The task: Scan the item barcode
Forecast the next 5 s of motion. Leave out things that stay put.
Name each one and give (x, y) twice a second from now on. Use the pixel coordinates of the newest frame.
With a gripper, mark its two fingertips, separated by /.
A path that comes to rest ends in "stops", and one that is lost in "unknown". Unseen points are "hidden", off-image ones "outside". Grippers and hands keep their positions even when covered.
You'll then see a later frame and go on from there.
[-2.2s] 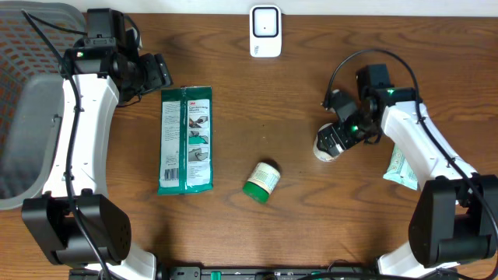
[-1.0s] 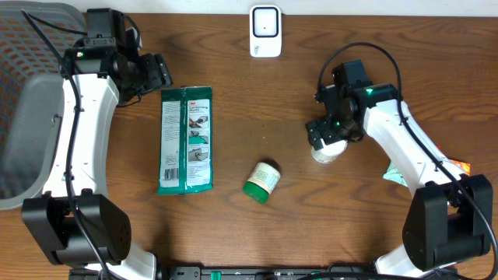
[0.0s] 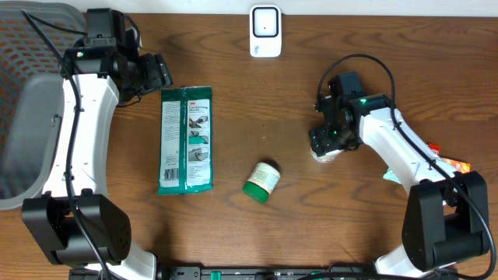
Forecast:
white round tub with blue label: (328, 145) (321, 140) (315, 135) (312, 128) (315, 125) (320, 108) (312, 72) (297, 40) (260, 3) (262, 11) (260, 12)
robot's right gripper: (314, 147)/(340, 140) (316, 146)/(342, 139) (299, 142)/(320, 131) (308, 136)/(319, 122) (313, 129)/(328, 119) (310, 111)/(331, 98) (312, 78)/(339, 66) (282, 44)/(312, 30) (245, 13)/outside (263, 26)/(262, 3) (256, 26)/(254, 2)

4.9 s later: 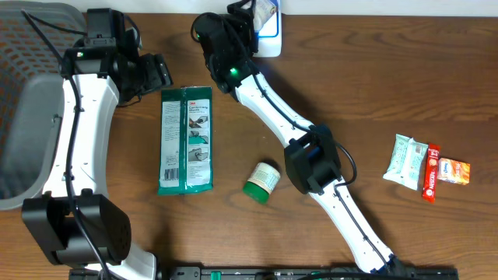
white round tub with blue label: (261, 10) (258, 17) (274, 14) (272, 13) (268, 11) (270, 16) (333, 39) (384, 65) (408, 100) (432, 135) (437, 140)
robot's right gripper: (258, 26)/(256, 2) (259, 33)/(254, 9) (272, 30)/(268, 5) (270, 30)/(266, 5) (266, 27)/(263, 3) (267, 34)/(266, 9) (317, 22)/outside (367, 68)/(404, 62) (381, 98)/(412, 102) (423, 125)/(448, 140) (426, 125)/(457, 147)

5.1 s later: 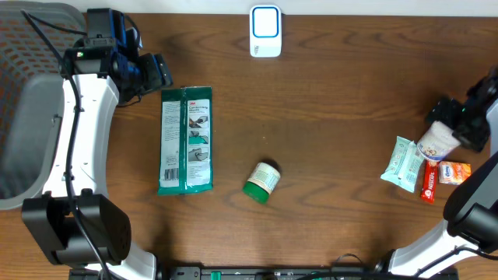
white round tub with blue label: (438, 142) (441, 142) (443, 139) (444, 136) (446, 134) stops
robot's right gripper: (428, 119)/(459, 141) (427, 128)/(432, 132) (420, 164)/(420, 164) (430, 146)/(430, 146) (402, 136)/(402, 136) (378, 163)/(379, 163) (389, 162)/(389, 162) (383, 169)/(383, 169) (367, 162)/(373, 164) (296, 135)/(321, 148) (288, 143)/(317, 154)

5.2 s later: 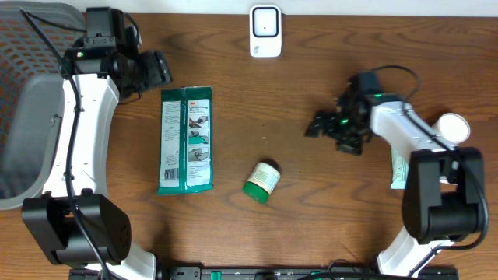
small jar with green lid: (261, 182) (261, 182) (261, 182) (261, 182) (261, 182) (261, 181) (260, 178) (260, 172) (263, 172) (270, 180) (269, 179)
robot's left gripper: (139, 81)/(167, 69) (165, 97)/(177, 91) (194, 132)/(228, 127) (211, 170)/(244, 173) (240, 184)/(270, 195) (235, 184)/(264, 194) (238, 185)/(264, 194) (242, 171)/(267, 184) (255, 153)/(268, 160) (259, 157)/(265, 161) (269, 169)/(275, 172)
robot's right gripper: (309, 133)/(337, 147) (362, 129)/(388, 150) stops

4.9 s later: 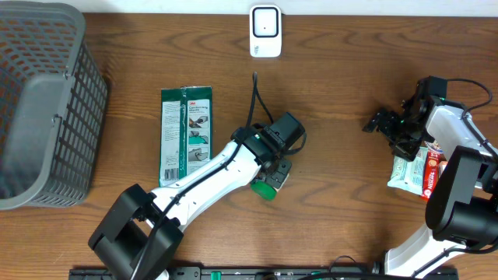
small jar with green lid: (270, 180) (266, 177) (267, 179) (268, 179) (272, 181) (275, 184) (277, 185) (281, 187) (287, 190) stops
robot's left gripper: (266, 170)/(272, 173) (285, 171)/(288, 172) (262, 151)/(263, 152) (251, 158)/(252, 158) (259, 165)/(261, 166) (269, 173)/(270, 173) (272, 175)/(273, 175) (282, 179)/(283, 179) (288, 182)/(289, 182) (295, 186)/(296, 187) (300, 190)/(301, 191)

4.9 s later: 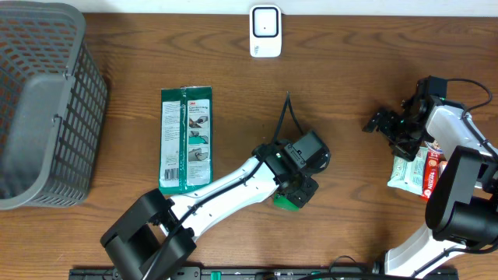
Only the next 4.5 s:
robot's left gripper: (301, 191)/(302, 192) (296, 185)/(297, 186) (256, 167)/(258, 167) (256, 176)/(257, 176) (264, 178)/(265, 178) (263, 180)/(264, 180) (272, 180)/(273, 180) (270, 185)/(271, 186) (276, 187)/(277, 187) (278, 187)/(279, 188)

